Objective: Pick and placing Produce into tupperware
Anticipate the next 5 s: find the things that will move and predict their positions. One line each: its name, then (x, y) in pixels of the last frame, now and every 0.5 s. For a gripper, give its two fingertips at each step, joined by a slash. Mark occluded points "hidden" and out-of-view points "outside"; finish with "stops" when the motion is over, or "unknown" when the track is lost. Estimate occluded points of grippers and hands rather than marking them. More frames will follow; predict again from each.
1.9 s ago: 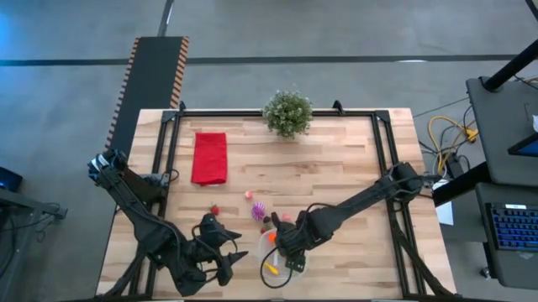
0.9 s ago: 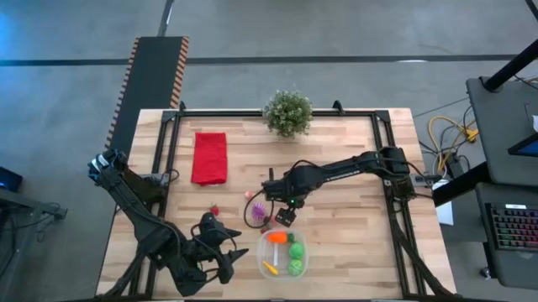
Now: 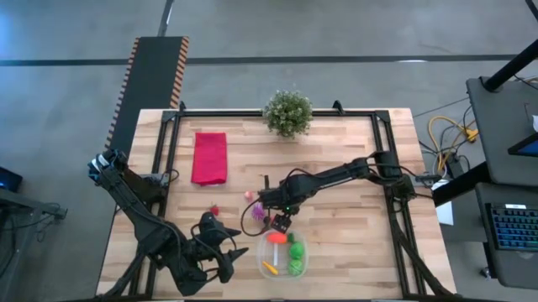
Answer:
robot's left gripper: (242, 233)/(248, 248) (241, 233)/(248, 247) (241, 233)/(248, 247) (242, 231)/(249, 245) (242, 230)/(249, 245) (242, 231)/(249, 245) (242, 231)/(249, 245) (234, 228)/(241, 242) (210, 210)/(217, 220) (191, 209)/(199, 214) (198, 202)/(210, 202)
robot's right gripper: (283, 222)/(290, 210) (286, 226)/(291, 216) (286, 224)/(290, 217) (282, 211)/(284, 207) (297, 242)/(298, 236) (290, 251)/(292, 244) (288, 242)/(292, 228) (281, 219)/(286, 205) (281, 218)/(284, 205) (283, 214)/(287, 200) (281, 197)/(287, 183)

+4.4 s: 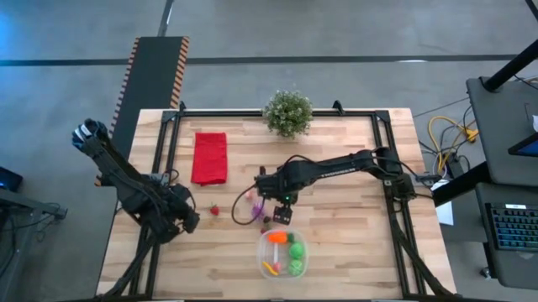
red toy strawberry: (214, 210) (214, 210) hidden hidden hidden hidden hidden hidden hidden (266, 253) (266, 253)
robot's left gripper: (191, 209)/(198, 215) (194, 202)/(206, 203) (205, 204)/(218, 205) (211, 209)/(220, 210) (217, 210)/(223, 211) (244, 208)/(249, 214) (267, 232)/(270, 239) (269, 249)/(272, 256) (268, 248)/(273, 259) (259, 216)/(262, 231) (262, 199)/(258, 212)
robot's right gripper: (283, 214)/(286, 200) (282, 201)/(287, 187) (281, 188)/(288, 176) (282, 184)/(288, 172) (287, 179)/(292, 167) (319, 158)/(328, 148) (333, 177)/(343, 169) (334, 190)/(344, 181) (329, 188)/(338, 178) (328, 182)/(338, 173) (328, 176)/(338, 167)

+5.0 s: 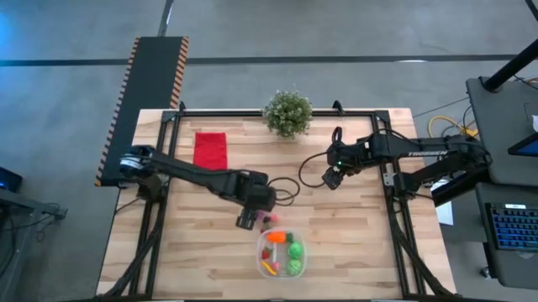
robot's left gripper: (262, 199)/(258, 212) (272, 205)/(270, 218) (274, 209)/(274, 221) (276, 211)/(275, 223) (276, 211)/(276, 223) (276, 212)/(275, 221) (275, 213)/(275, 222) (274, 211)/(274, 220) (275, 214)/(275, 217) (272, 211)/(272, 215) (271, 225)/(271, 229)

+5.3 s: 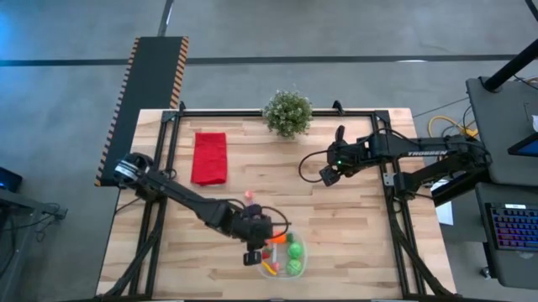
robot's left gripper: (267, 239)/(267, 243) (267, 242)/(267, 253) (259, 227)/(255, 237) (263, 219)/(258, 228) (265, 224)/(259, 232) (267, 226)/(261, 234) (270, 227)/(264, 236) (269, 226)/(263, 234) (269, 226)/(263, 234) (269, 227)/(265, 233) (263, 218)/(259, 225)

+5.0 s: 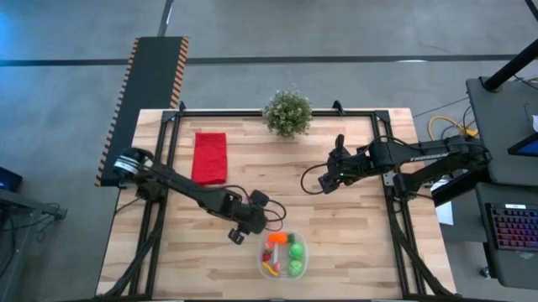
robot's left gripper: (263, 218)/(259, 225) (278, 220)/(275, 228) (283, 248)/(280, 255) (285, 253)/(281, 261) (284, 242)/(280, 255) (271, 218)/(266, 231) (266, 209)/(260, 220) (266, 209)/(261, 220) (268, 212)/(264, 222) stops

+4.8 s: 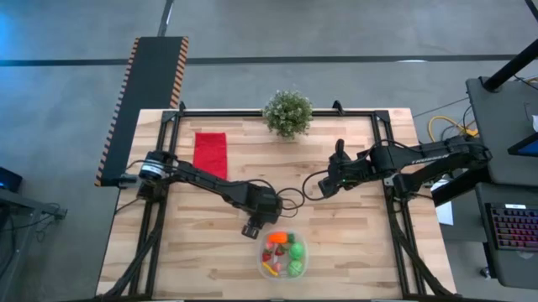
robot's left gripper: (267, 216)/(264, 223) (266, 216)/(264, 221) (266, 214)/(264, 218) (271, 209)/(270, 214) (273, 228)/(272, 233) (273, 248)/(271, 253) (274, 256)/(272, 260) (276, 254)/(273, 263) (273, 241)/(269, 253) (251, 206)/(247, 217) (254, 203)/(252, 214)

